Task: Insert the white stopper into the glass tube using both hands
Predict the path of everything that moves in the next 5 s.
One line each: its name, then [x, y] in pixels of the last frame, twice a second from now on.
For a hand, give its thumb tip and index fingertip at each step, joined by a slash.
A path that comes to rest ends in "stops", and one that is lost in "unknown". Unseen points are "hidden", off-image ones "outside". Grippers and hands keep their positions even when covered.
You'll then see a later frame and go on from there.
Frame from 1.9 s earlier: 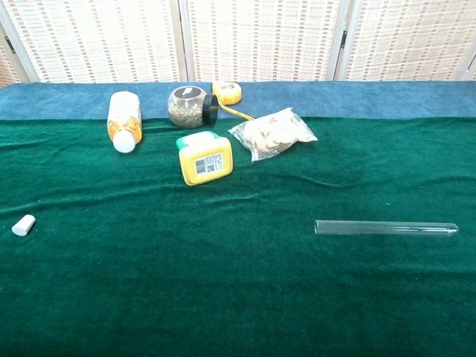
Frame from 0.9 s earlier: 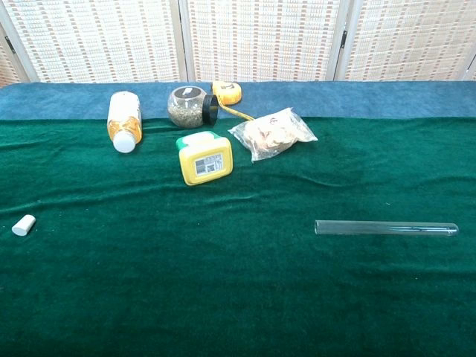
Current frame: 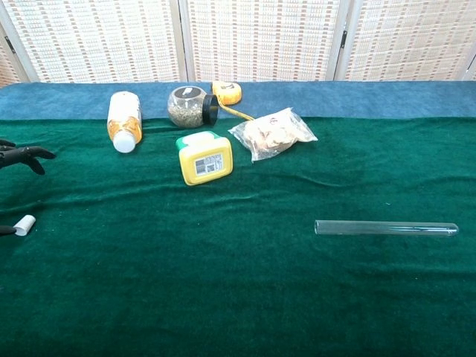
white stopper: [24, 225] [25, 224] [26, 220] [27, 212] [29, 208] stops
left robot hand: [16, 231]/[55, 156] [21, 230]/[57, 159] [23, 224]/[56, 155] [22, 212]/[53, 144] [24, 205]/[53, 139] [22, 199]/[51, 138] [14, 194]/[38, 150] [19, 209]/[32, 180] [28, 214]/[39, 194] [27, 213]/[35, 200] [28, 212]/[34, 200]

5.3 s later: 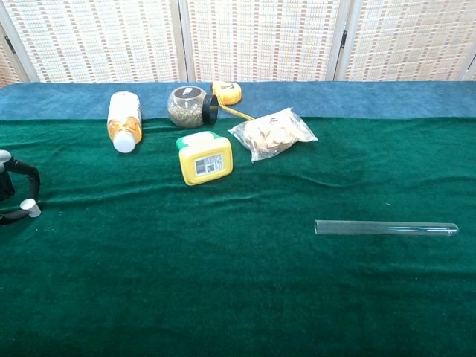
white stopper: [31, 208] [31, 208] [34, 185] [35, 168] [31, 180] [31, 187] [31, 189] [35, 169] [44, 135] [76, 81] [106, 78]
glass test tube: [387, 228] [387, 228] [387, 228] [387, 228] [387, 228] [387, 228] [386, 228] [373, 219] [343, 200] [265, 158] [224, 152]
left robot hand: [28, 212]/[34, 200] [30, 210]/[35, 199] [31, 189]/[35, 177] [30, 172]/[35, 158] [26, 184]/[31, 170] [27, 190]/[32, 177] [27, 192]/[32, 180] [29, 172]/[34, 159] [38, 138]/[42, 124] [67, 84]/[72, 70] [97, 81]/[103, 65]
right robot hand: outside outside outside outside [434, 222]/[417, 202] [399, 235]/[385, 218] [392, 237]/[380, 221] [380, 229]/[370, 212] [352, 211]/[344, 194] [276, 173]/[274, 156] [236, 168]/[234, 151]

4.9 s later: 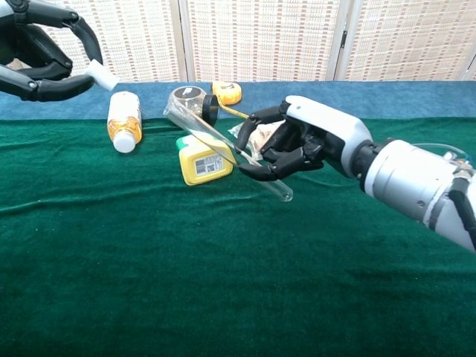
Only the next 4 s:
white stopper: [102, 76] [122, 86] [135, 92] [134, 93] [136, 96] [137, 97] [132, 108] [164, 148] [201, 191]
glass test tube: [228, 152] [212, 152] [207, 150] [208, 150] [206, 150] [201, 150] [202, 152] [236, 167] [268, 192]
left robot hand: [92, 79]/[99, 63] [114, 90]/[120, 73] [127, 96]/[133, 80] [126, 97]/[132, 81] [127, 100]/[133, 83] [130, 102]/[136, 85] [127, 115]/[147, 69] [96, 125]/[119, 44] [63, 129]/[82, 39]
right robot hand: [239, 167]/[238, 151] [223, 169]/[222, 152] [219, 167]/[217, 151] [219, 167]/[218, 151] [215, 166]/[214, 150] [208, 166]/[208, 149] [209, 165]/[208, 149] [242, 175]/[240, 161] [272, 199]/[270, 186]

